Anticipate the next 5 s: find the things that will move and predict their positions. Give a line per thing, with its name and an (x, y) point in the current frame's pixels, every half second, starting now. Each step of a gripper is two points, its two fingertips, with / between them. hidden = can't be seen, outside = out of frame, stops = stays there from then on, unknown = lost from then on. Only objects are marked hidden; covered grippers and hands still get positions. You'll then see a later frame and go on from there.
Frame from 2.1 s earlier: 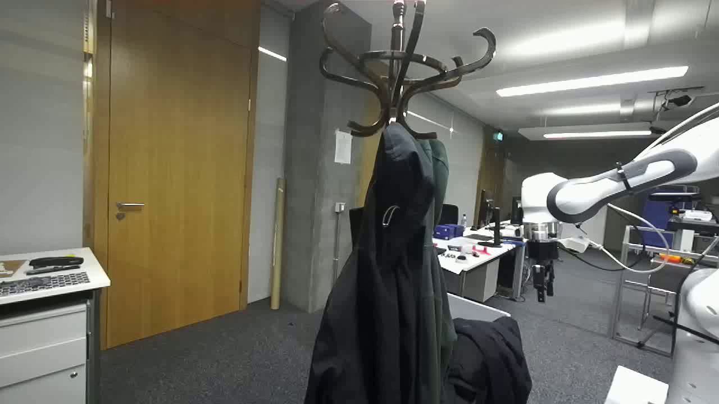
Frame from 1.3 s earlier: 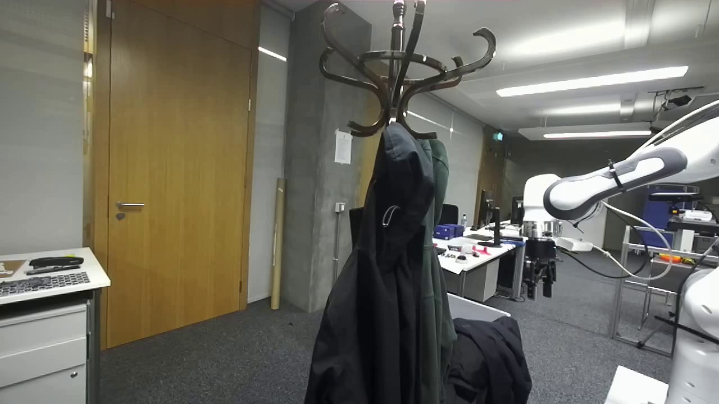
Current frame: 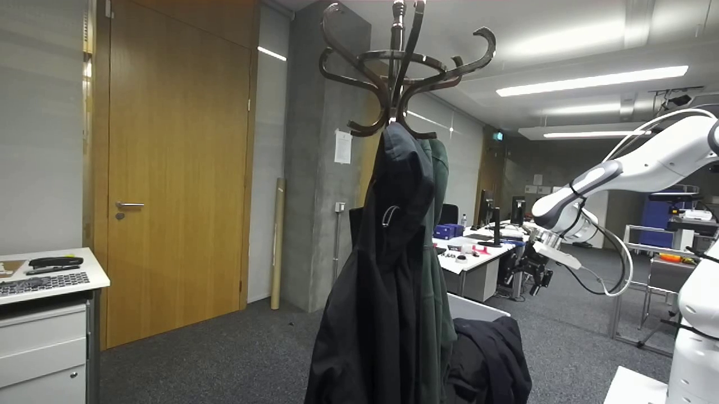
gripper: (530, 293)/(508, 284) (530, 299)/(508, 289) (527, 309)/(505, 299) (524, 311)/(503, 302) (530, 320)/(509, 314) (544, 332)/(525, 327) (539, 329)/(522, 326) (531, 329)/(517, 331) (532, 333)/(519, 335) (529, 331)/(519, 335) (523, 331)/(515, 336)

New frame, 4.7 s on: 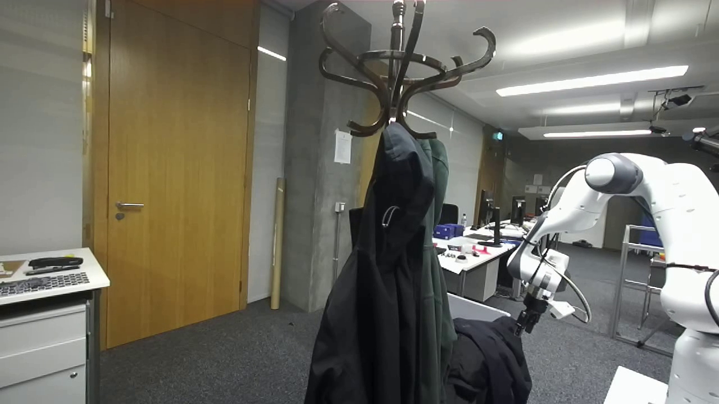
black jacket: (482, 361) (482, 361) (482, 361) (482, 362) (482, 359) (484, 346) (485, 330) (483, 322) (479, 327) (477, 337) (481, 349)
gripper: (527, 330)/(518, 335) (520, 333)/(512, 337) (510, 331)/(503, 337) (502, 333)/(498, 337) (502, 329)/(502, 330) (492, 296)/(492, 296) (479, 259)/(478, 259) (463, 241)/(463, 241) (450, 255)/(449, 255) (453, 266)/(444, 263) (460, 273)/(446, 269)

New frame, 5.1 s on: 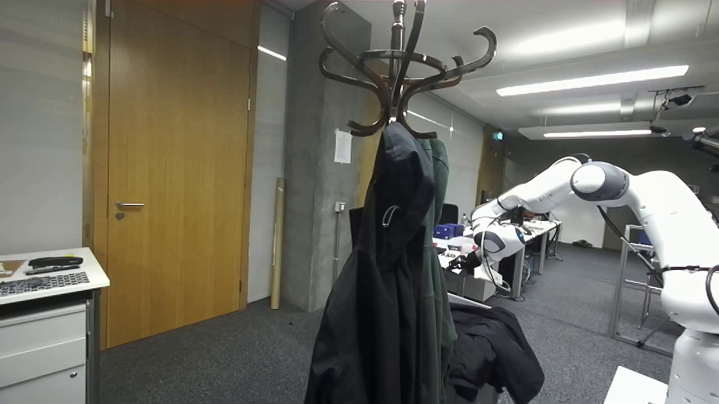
gripper: (462, 276)/(448, 272) (501, 299)/(483, 299) (528, 309)/(512, 312) (533, 331)/(523, 336) (525, 330)/(518, 337) (521, 328)/(514, 336) (519, 329)/(515, 337) (520, 335)/(517, 345) (521, 349)/(518, 356) (516, 353)/(515, 356) (505, 343)/(503, 351)

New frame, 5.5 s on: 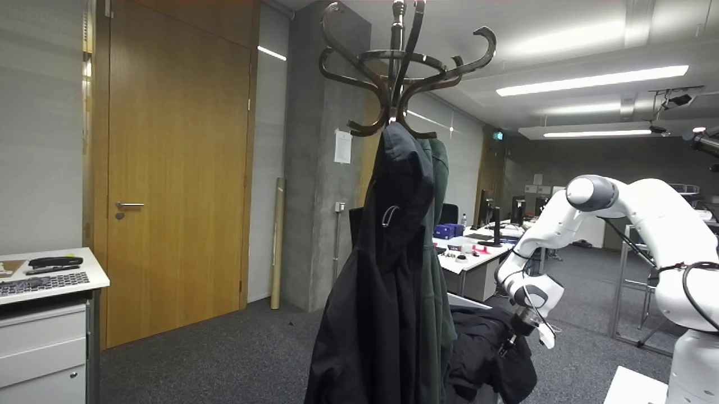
black jacket: (482, 352) (482, 352) (482, 353) (483, 353) (483, 354) (484, 354) (483, 353) (485, 346) (481, 330) (476, 319) (472, 316)
gripper: (502, 351)/(501, 354) (501, 352)/(500, 354) (500, 355)/(497, 361) (497, 356)/(492, 364) (494, 343)/(488, 352) (493, 342)/(490, 348) (492, 343)/(492, 344) (495, 329)/(495, 330) (485, 286)/(485, 286) (465, 269)/(465, 269) (454, 262)/(454, 262)

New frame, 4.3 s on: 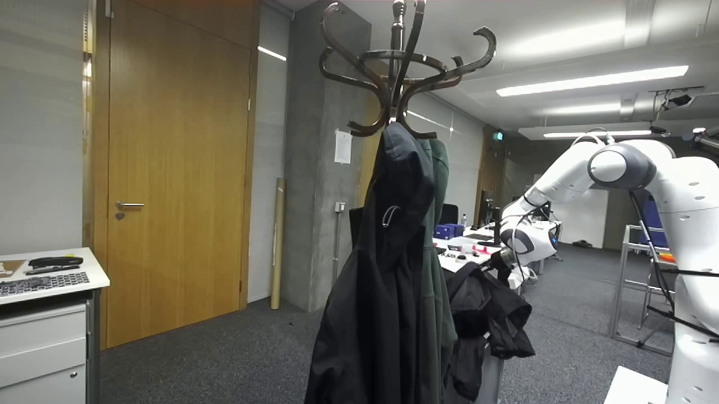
black jacket: (477, 321) (473, 318) (470, 314) (467, 310) (465, 311) (464, 312) (464, 312) (461, 313) (456, 316) (452, 334) (453, 361)
gripper: (474, 273)/(473, 274) (458, 267)/(457, 267) (452, 253)/(451, 254) (447, 241)/(446, 242) (442, 247)/(441, 247) (441, 248)/(441, 248) (442, 248)/(441, 248) (441, 250)/(440, 250) (427, 244)/(427, 244) (419, 248)/(417, 249) (419, 240)/(414, 242)

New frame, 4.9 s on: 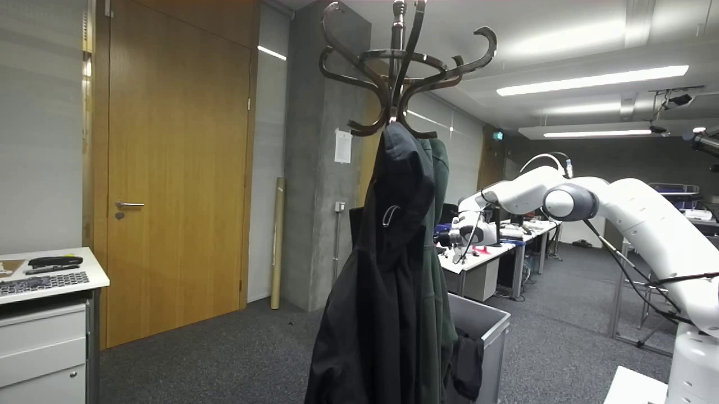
gripper: (419, 242)/(415, 243) (421, 240)/(414, 244) (426, 245)/(419, 251) (437, 251)/(430, 258) (448, 249)/(442, 257) (456, 251)/(450, 259) (466, 258)/(462, 266) (466, 258)/(462, 265) (461, 267)/(459, 275) (467, 283)/(461, 292) (477, 286)/(467, 293)

